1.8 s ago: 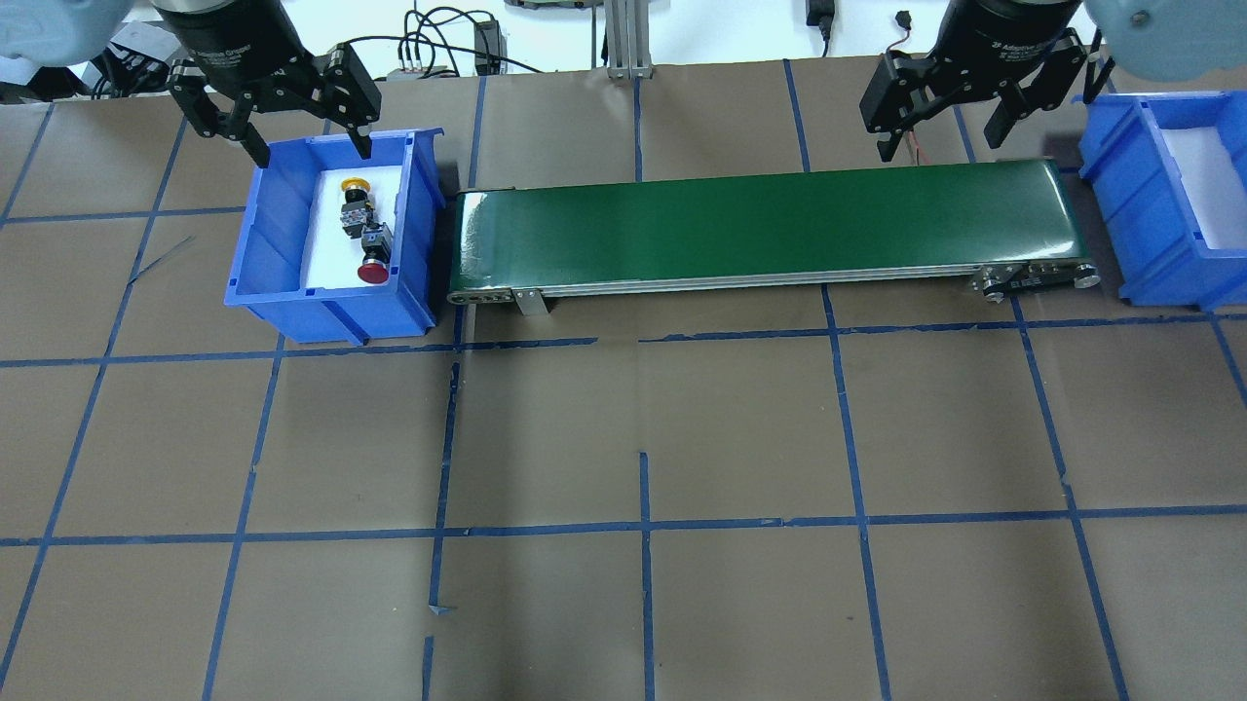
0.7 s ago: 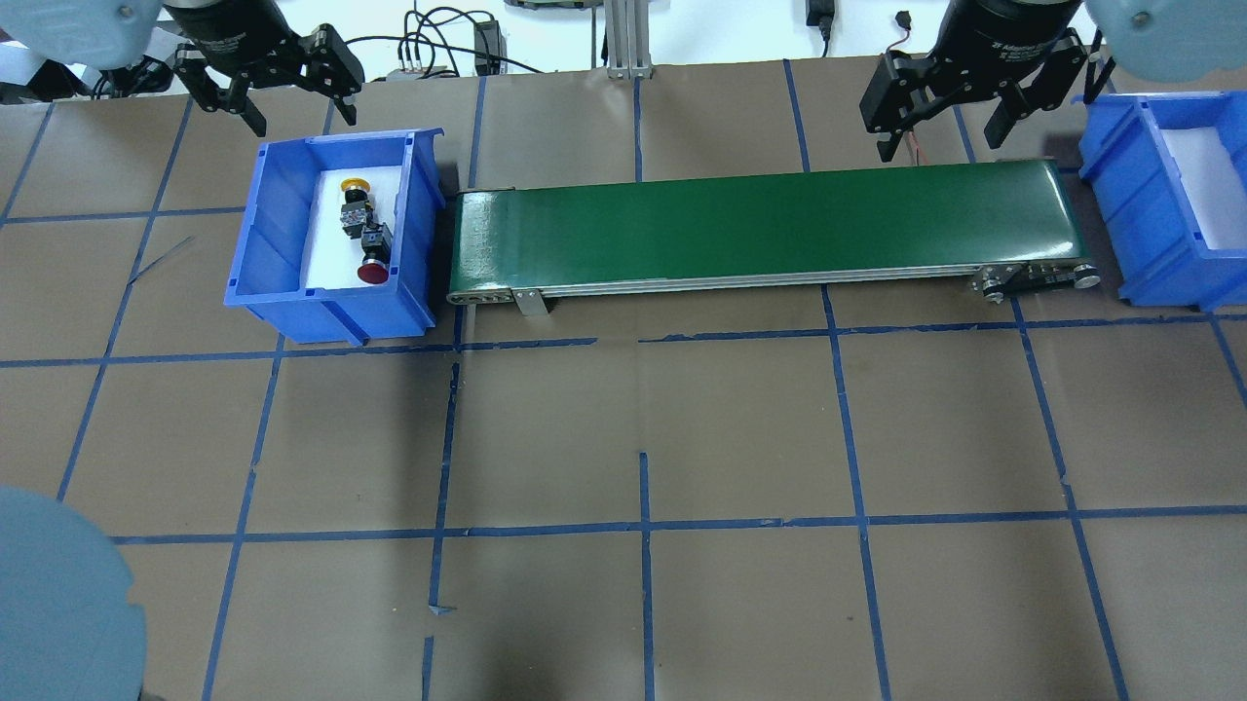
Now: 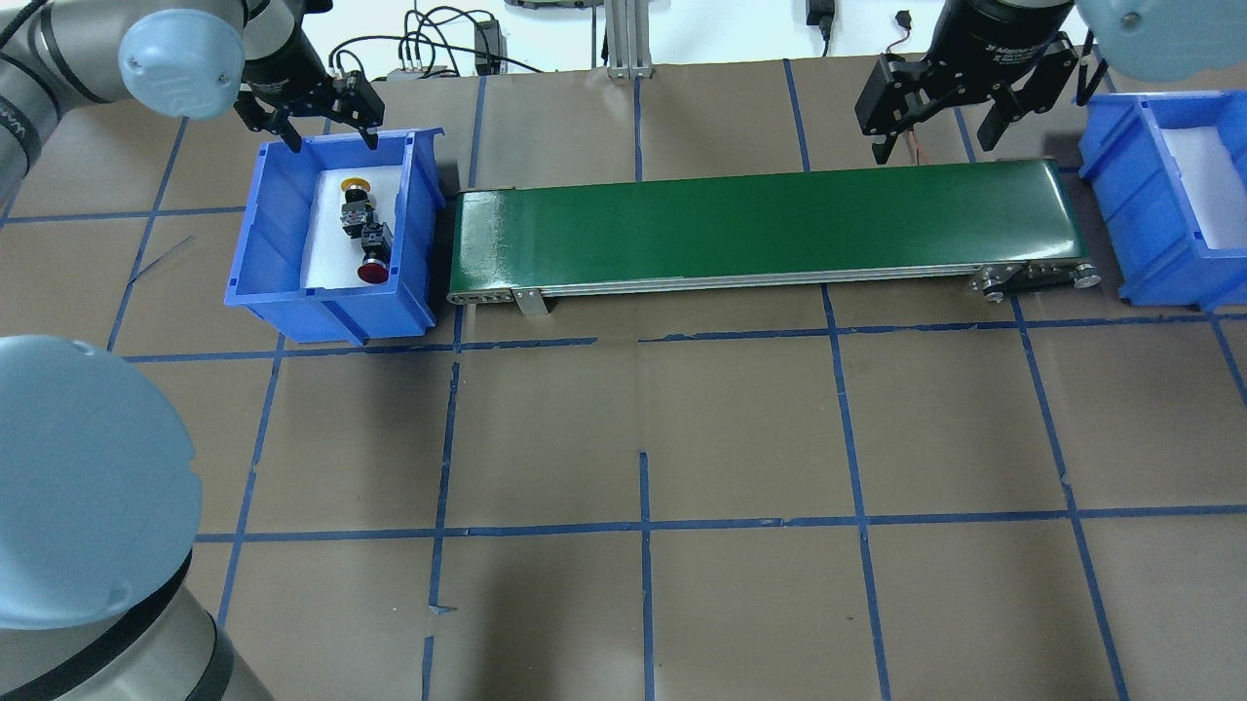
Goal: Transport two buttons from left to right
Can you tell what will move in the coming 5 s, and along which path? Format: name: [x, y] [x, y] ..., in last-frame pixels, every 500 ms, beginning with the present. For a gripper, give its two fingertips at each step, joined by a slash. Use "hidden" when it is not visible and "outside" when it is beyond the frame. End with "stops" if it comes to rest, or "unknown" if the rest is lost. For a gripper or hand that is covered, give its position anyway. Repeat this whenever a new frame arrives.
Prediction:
yellow push button: [357, 204] [357, 204] [357, 204] [357, 204] [357, 204] [358, 204] [347, 192] [319, 157] [381, 144] [443, 157] [494, 179]
robot's left gripper: [301, 150]/[371, 146] [306, 163]/[373, 161] [329, 176]/[391, 173] [334, 192]/[394, 189] [332, 200]/[390, 196] [354, 208]/[380, 206] [341, 188]/[363, 186] [309, 152]/[335, 151] [376, 140]/[403, 137] [464, 160]/[489, 157] [499, 181]/[523, 179]

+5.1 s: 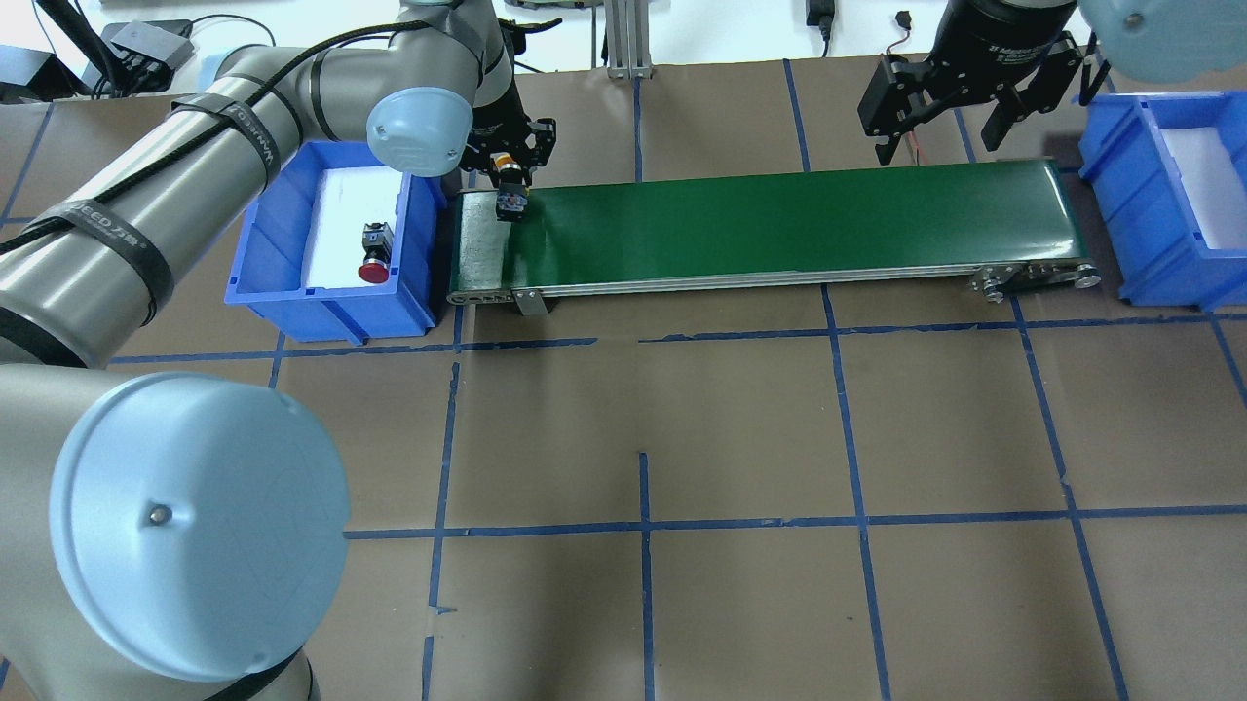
yellow push button: [507, 185] [494, 193] [501, 193] [511, 193] [521, 193] [532, 193] [541, 191] [553, 191] [563, 191] [573, 190] [583, 189]
robot's left gripper: [498, 184]/[526, 181] [457, 166]/[525, 159] [345, 137]/[417, 135] [307, 146]/[376, 146] [290, 165]/[356, 168] [301, 201]/[366, 202] [313, 216]/[375, 215] [327, 229]/[373, 228] [339, 239]/[384, 235] stops

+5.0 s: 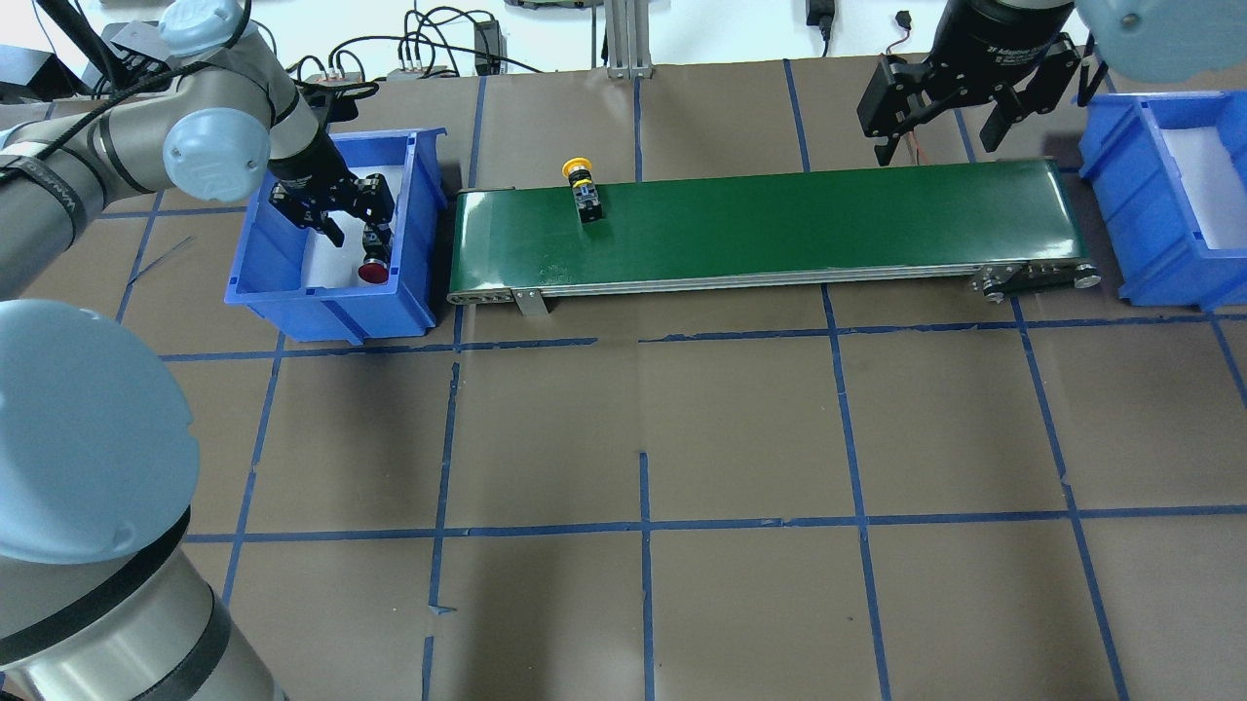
yellow push button: [583, 189] [593, 188] [603, 188] [613, 187] [623, 187] [632, 187] [641, 186] [652, 185] [662, 185] [669, 185] [678, 185]
red push button: [374, 253] [371, 249] [368, 244] [365, 240] [346, 218] [353, 196] [396, 190] [462, 208] [494, 220] [512, 227] [521, 228]
robot's left gripper: [342, 245]/[386, 242] [345, 248]/[387, 244] [355, 249]/[384, 247] [357, 235]/[379, 233] [332, 209]/[356, 207] [319, 181]/[346, 178] [396, 180]/[423, 175] [457, 202]/[482, 198] [452, 206]/[496, 198] [405, 172]/[475, 162] [345, 142]/[422, 133]
robot's right gripper: [885, 158]/[983, 145] [885, 159]/[983, 146] [883, 177]/[980, 164] [880, 190]/[976, 178] [879, 185]/[975, 174] [832, 174]/[920, 161] [731, 188]/[806, 173] [679, 193]/[750, 183] [664, 195]/[734, 188] [660, 189]/[728, 183] [658, 186]/[725, 179]

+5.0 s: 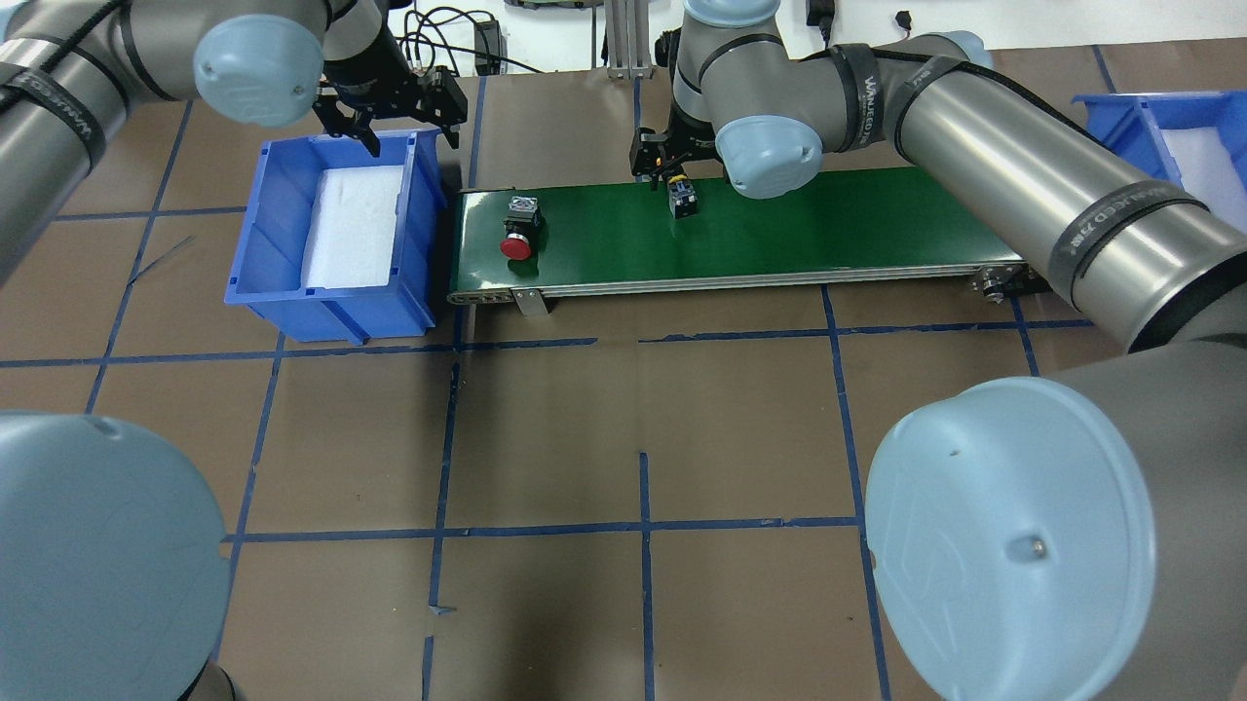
yellow push button: [678, 185] [689, 183] [732, 158] [860, 112] [1028, 99] [1179, 121] [1241, 169] [1245, 178] [1245, 185] [1235, 196] [1222, 207]
red push button: [520, 228] [532, 228] [544, 226] [556, 226] [565, 226] [573, 226] [585, 224] [595, 224] [606, 224] [617, 223] [626, 222]
robot's left gripper: [346, 141]/[423, 133] [312, 156]/[397, 146] [286, 148]/[378, 137] stops
robot's right gripper: [658, 186]/[725, 179] [669, 192]/[715, 185] [719, 159]/[742, 155] [856, 108]/[879, 101] [1051, 101]/[1074, 92] [1215, 131]/[1239, 123] outside outside outside outside [1234, 207]/outside

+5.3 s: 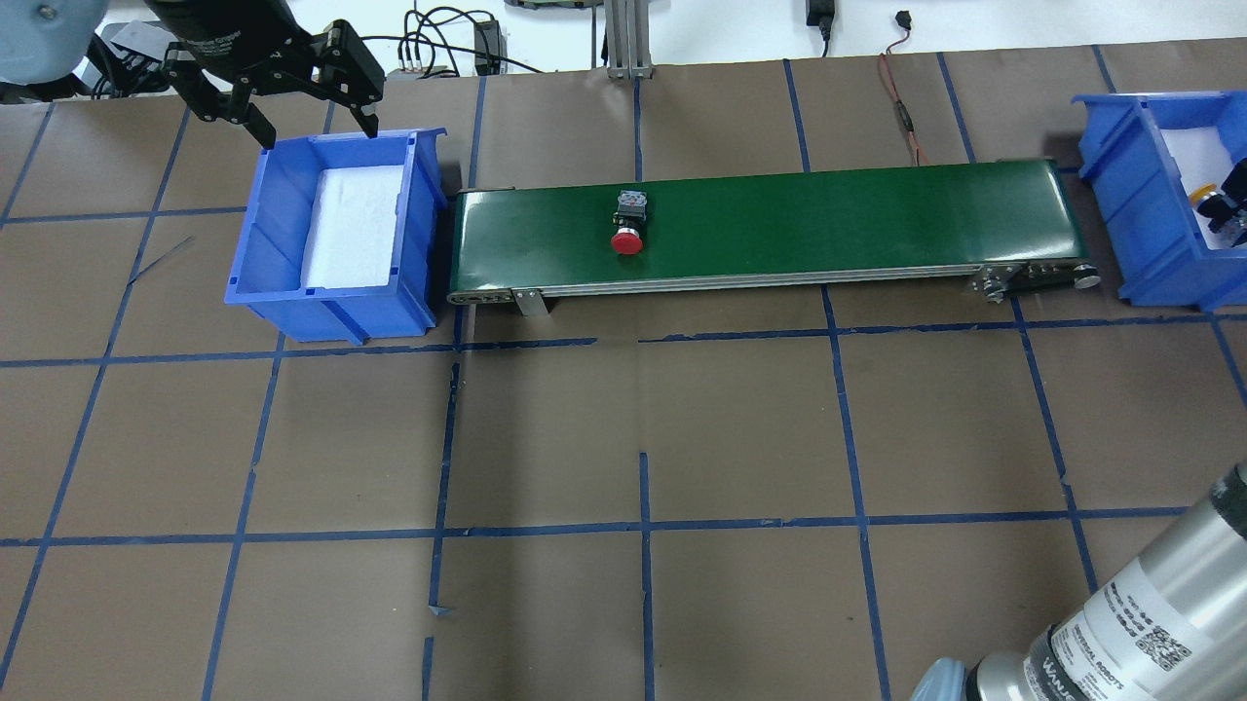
red push button: [629, 222] [641, 222] [652, 222] [662, 220] [672, 220] [683, 220] [694, 219] [705, 218] [716, 218] [727, 218] [738, 218]
robot's right gripper: [1226, 213]/[1245, 207] [1215, 221]/[1235, 216] [1203, 215]/[1245, 203] [1236, 186]/outside [1197, 126]/[1244, 105] [1005, 112]/[1054, 97] [868, 137]/[923, 136] [787, 159]/[843, 164] [757, 175]/[815, 177] [733, 183]/[790, 187] [729, 180]/[784, 188]

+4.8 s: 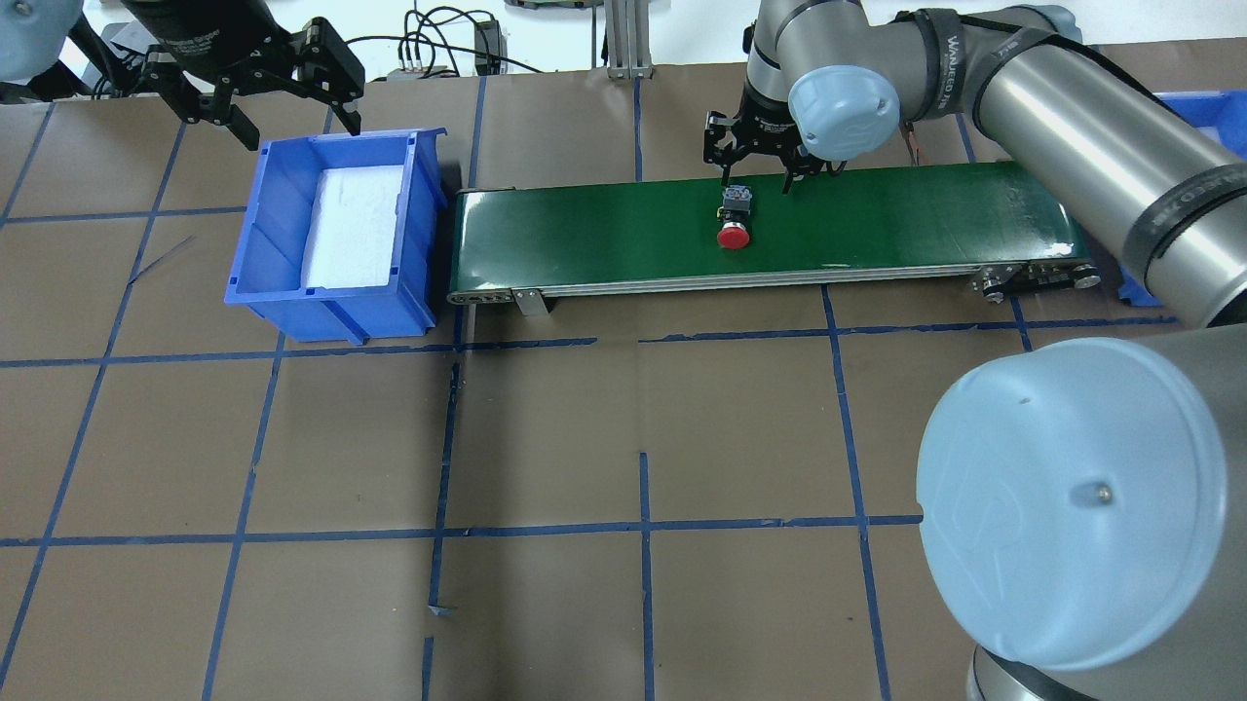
red push button: [735, 218] [746, 217] [752, 216] [774, 209] [861, 178] [1023, 143] [1168, 130] [1197, 141] [1226, 152] [1219, 156] [1210, 160]
robot's right gripper: [730, 182]/[785, 189] [729, 181]/[784, 188] [734, 190]/[781, 196] [753, 197]/[782, 199] [835, 162]/[865, 161] [993, 125]/[1024, 119] [1163, 107]/[1194, 97] [1226, 113]/outside [1200, 127]/[1228, 118] [1179, 140]/[1206, 131] [1178, 142]/[1204, 133]

